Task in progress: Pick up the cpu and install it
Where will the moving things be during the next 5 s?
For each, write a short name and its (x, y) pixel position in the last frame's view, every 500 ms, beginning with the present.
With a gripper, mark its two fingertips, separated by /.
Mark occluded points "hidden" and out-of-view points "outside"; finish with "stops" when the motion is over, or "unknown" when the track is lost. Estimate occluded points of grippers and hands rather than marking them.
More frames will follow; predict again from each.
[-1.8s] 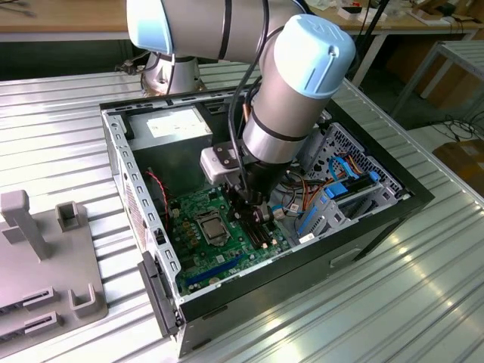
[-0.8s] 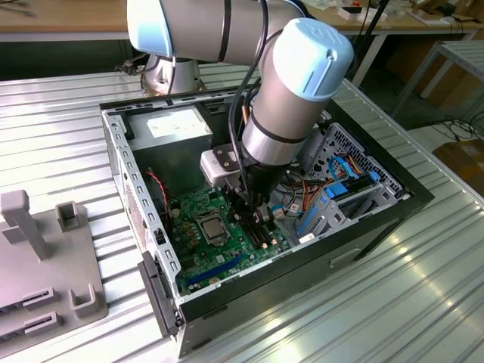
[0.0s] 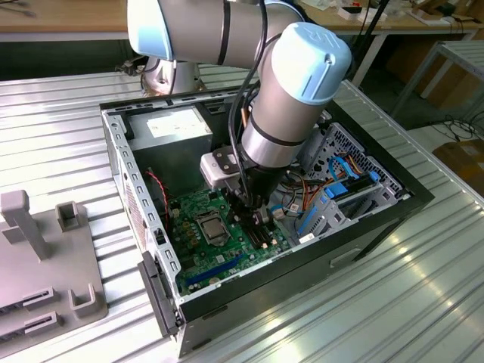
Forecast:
gripper: (233, 221)/(233, 221) (233, 222)/(233, 222) (233, 224)/(233, 224) (233, 224)/(233, 225) (233, 225)/(233, 225) (233, 226)/(233, 226) (234, 231)/(234, 232) stops

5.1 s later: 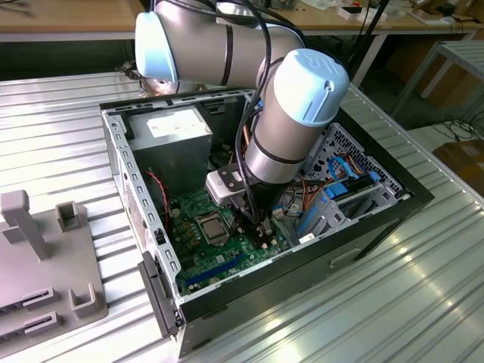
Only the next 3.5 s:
gripper: (236, 232)/(236, 233) (237, 231)/(237, 231) (238, 229)/(238, 229) (238, 228)/(238, 228) (231, 227)/(232, 227) (219, 227)/(219, 227) stops

